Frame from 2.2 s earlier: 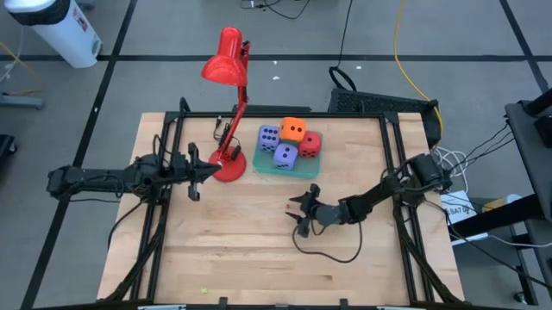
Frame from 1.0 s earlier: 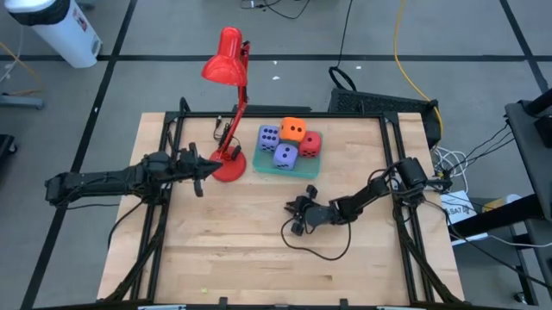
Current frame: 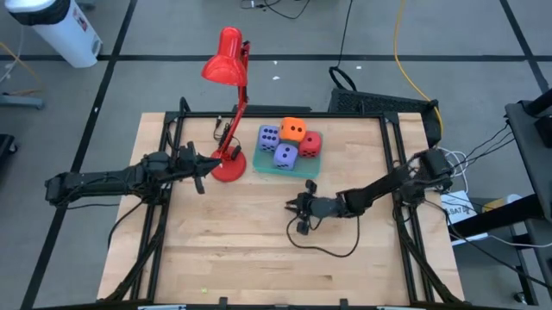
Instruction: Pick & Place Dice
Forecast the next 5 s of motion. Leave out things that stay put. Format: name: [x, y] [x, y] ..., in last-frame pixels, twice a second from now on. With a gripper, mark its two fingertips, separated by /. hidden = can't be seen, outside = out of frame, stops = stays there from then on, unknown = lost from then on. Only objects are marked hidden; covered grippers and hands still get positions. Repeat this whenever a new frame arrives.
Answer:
robot's left gripper: [222, 160]/[222, 160] [223, 162]/[223, 163] [223, 162]/[223, 164] [222, 160]/[223, 162] [222, 160]/[223, 161] [222, 159]/[223, 161] [222, 159]/[223, 161] [235, 158]/[235, 158] [267, 156]/[267, 157] [293, 158]/[293, 158] [301, 154]/[301, 154]
robot's right gripper: [284, 209]/[284, 206] [297, 163]/[298, 161] [301, 164]/[302, 161] [299, 168]/[305, 157] [303, 167]/[306, 156] [300, 162]/[302, 154] [300, 164]/[302, 158] [296, 170]/[300, 153] [294, 173]/[296, 156] stops

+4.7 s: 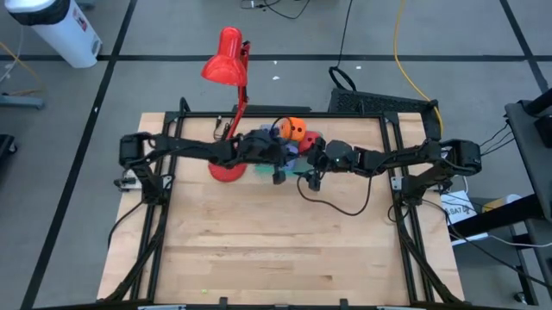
robot's left gripper: [298, 156]/[298, 156] [299, 151]/[299, 152] [284, 145]/[284, 145] [228, 173]/[228, 173] [215, 199]/[215, 199] [208, 236]/[208, 236] [201, 305]/[201, 306] [200, 307]/[200, 307] [210, 276]/[210, 277] [241, 248]/[241, 248] [224, 265]/[224, 266]
robot's right gripper: [293, 171]/[296, 155] [291, 169]/[294, 152] [294, 160]/[298, 145] [321, 160]/[321, 159] [322, 167]/[322, 167] [321, 171]/[321, 171] stops

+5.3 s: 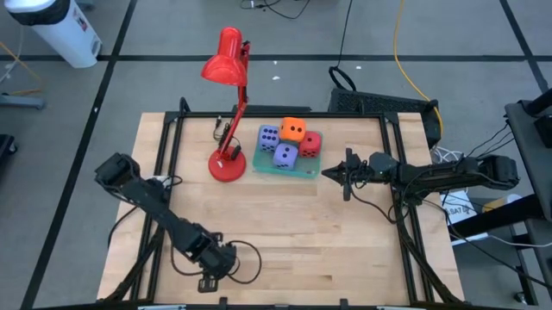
robot's left gripper: [220, 272]/[220, 272] [225, 279]/[225, 279] [237, 261]/[237, 261] [245, 243]/[245, 243] [229, 267]/[229, 267] [231, 264]/[231, 264] [238, 234]/[238, 234] [242, 225]/[242, 225] [240, 212]/[240, 219] [238, 213]/[238, 227] [239, 215]/[239, 225]

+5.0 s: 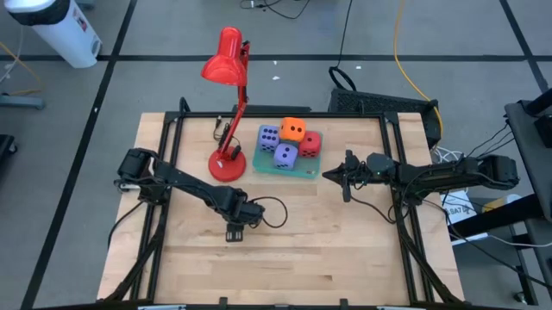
robot's left gripper: [239, 215]/[239, 225] [244, 215]/[244, 223] [243, 217]/[243, 221] [237, 212]/[238, 227] [238, 212]/[239, 224] [237, 214]/[238, 222] [242, 216]/[242, 220] [251, 210]/[251, 213] [268, 176]/[268, 178] [276, 150]/[277, 153] [265, 147]/[267, 163]

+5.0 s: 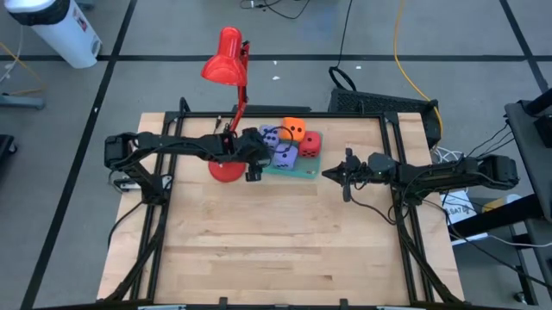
robot's left gripper: [265, 147]/[267, 163] [274, 144]/[275, 163] [273, 141]/[275, 160] [276, 147]/[277, 165] [276, 148]/[277, 167] [249, 148]/[250, 168] [213, 140]/[213, 140] [213, 147]/[213, 147] [215, 149]/[215, 149] [209, 164]/[209, 164] [216, 170]/[216, 170]
robot's right gripper: [321, 173]/[321, 173] [318, 169]/[318, 169] [289, 154]/[289, 154] [271, 152]/[271, 152] [276, 148]/[276, 148] [297, 145]/[297, 145] [337, 151]/[337, 151] [344, 158]/[344, 158] [346, 157]/[346, 157] [346, 170]/[346, 170] [346, 166]/[346, 166]

